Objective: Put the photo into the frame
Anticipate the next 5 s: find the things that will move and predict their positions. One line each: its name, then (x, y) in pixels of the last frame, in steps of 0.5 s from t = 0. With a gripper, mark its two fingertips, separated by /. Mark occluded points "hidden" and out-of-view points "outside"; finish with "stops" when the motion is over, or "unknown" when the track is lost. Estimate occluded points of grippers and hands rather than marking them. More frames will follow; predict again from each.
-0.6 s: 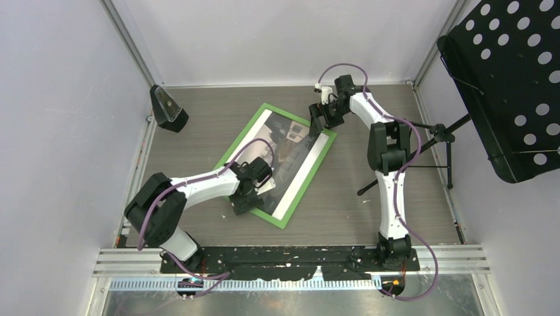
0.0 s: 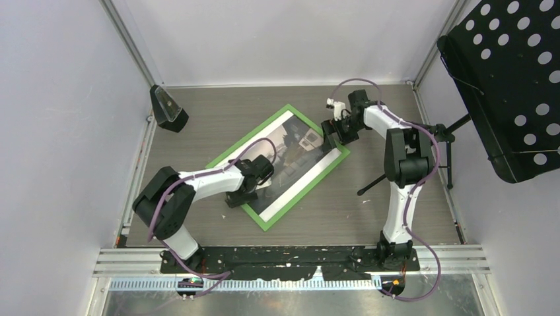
robot's left gripper: (219, 174)/(227, 198) (213, 160)/(223, 183) (224, 149)/(237, 169) (212, 149)/(231, 165) (212, 175)/(233, 176) (221, 181)/(241, 176) (224, 175)/(243, 169) (225, 163)/(243, 157) (227, 160)/(246, 155) (217, 144)/(239, 142) (196, 141)/(220, 141)
robot's right gripper: (323, 151)/(338, 146) (331, 171)/(347, 165) (333, 182)/(348, 175) (333, 180)/(348, 174) (330, 170)/(346, 164) (328, 169)/(344, 164) (327, 172)/(343, 167) (327, 177)/(341, 173) (328, 180)/(343, 175) (338, 159)/(356, 150) (353, 149)/(376, 139)

